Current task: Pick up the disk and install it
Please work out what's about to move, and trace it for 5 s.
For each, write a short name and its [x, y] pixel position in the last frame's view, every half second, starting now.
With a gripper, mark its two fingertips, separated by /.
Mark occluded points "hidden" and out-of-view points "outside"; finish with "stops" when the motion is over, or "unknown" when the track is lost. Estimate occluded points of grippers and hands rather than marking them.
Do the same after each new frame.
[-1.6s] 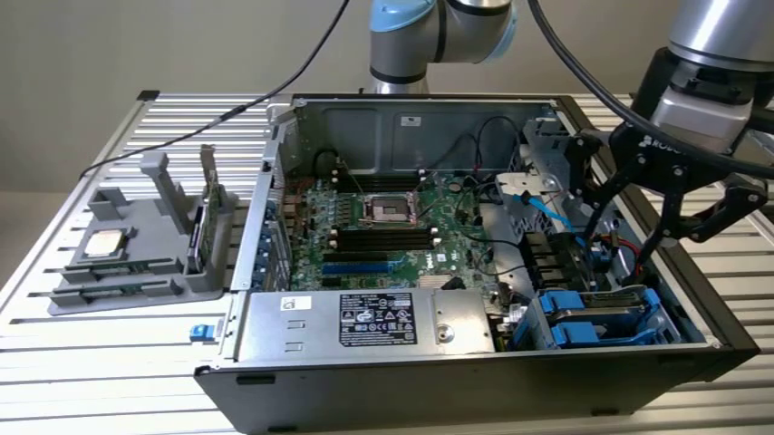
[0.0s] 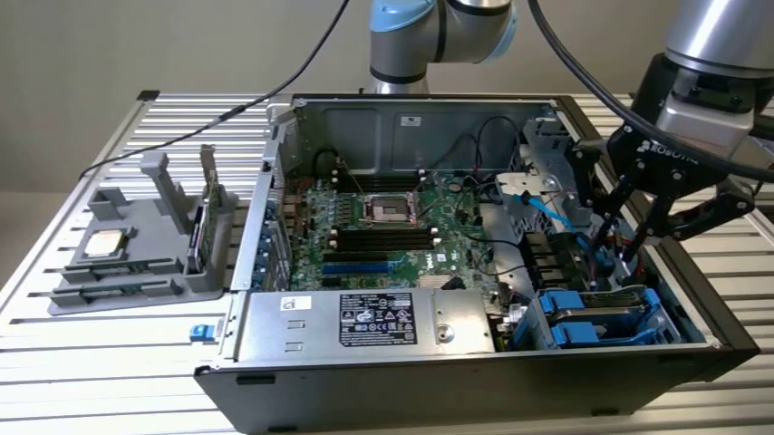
gripper: [600, 246]/[627, 256] [600, 247]/[627, 257] [600, 247]/[627, 257] [601, 248]/[628, 257] [602, 248]/[627, 256] [610, 251]/[618, 253] [609, 250]/[617, 253] [606, 246]/[614, 248] stops

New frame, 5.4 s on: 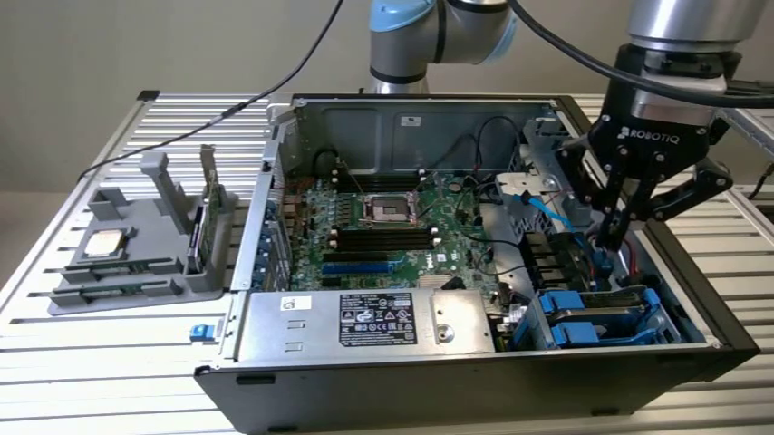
gripper: [604, 244]/[612, 246] [607, 249]/[616, 251] [610, 253]/[619, 255] [609, 255]/[617, 256] [608, 256]/[616, 258] [601, 255]/[622, 260] [591, 253]/[633, 262] stops

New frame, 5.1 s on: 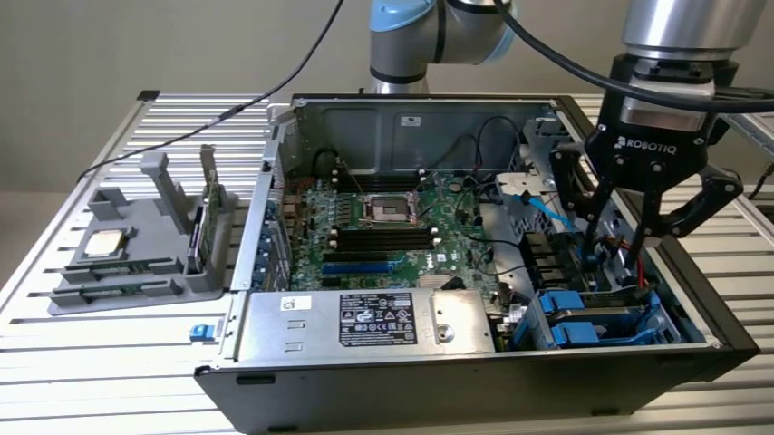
gripper: [588, 252]/[628, 263] [587, 251]/[627, 263] [586, 250]/[626, 263] [588, 250]/[628, 263] [591, 249]/[632, 262] [595, 256]/[637, 271] [599, 260]/[641, 275] [604, 261]/[646, 277] [609, 263]/[652, 279] [612, 265]/[655, 282] [613, 267]/[656, 284]

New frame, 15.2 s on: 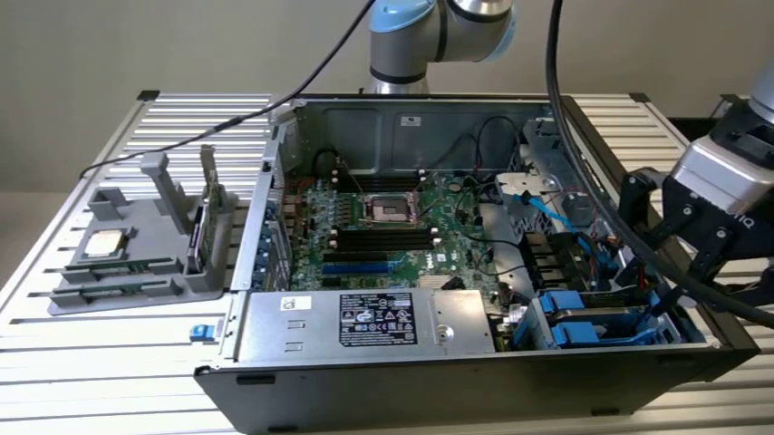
gripper: [627, 282]/[660, 311] [626, 287]/[659, 316] [624, 287]/[654, 316] [624, 284]/[654, 314] [626, 285]/[656, 315] [626, 286]/[657, 316] [627, 286]/[657, 316] [627, 287]/[657, 317] [626, 285]/[660, 319] [625, 285]/[660, 319] [635, 296]/[648, 309]

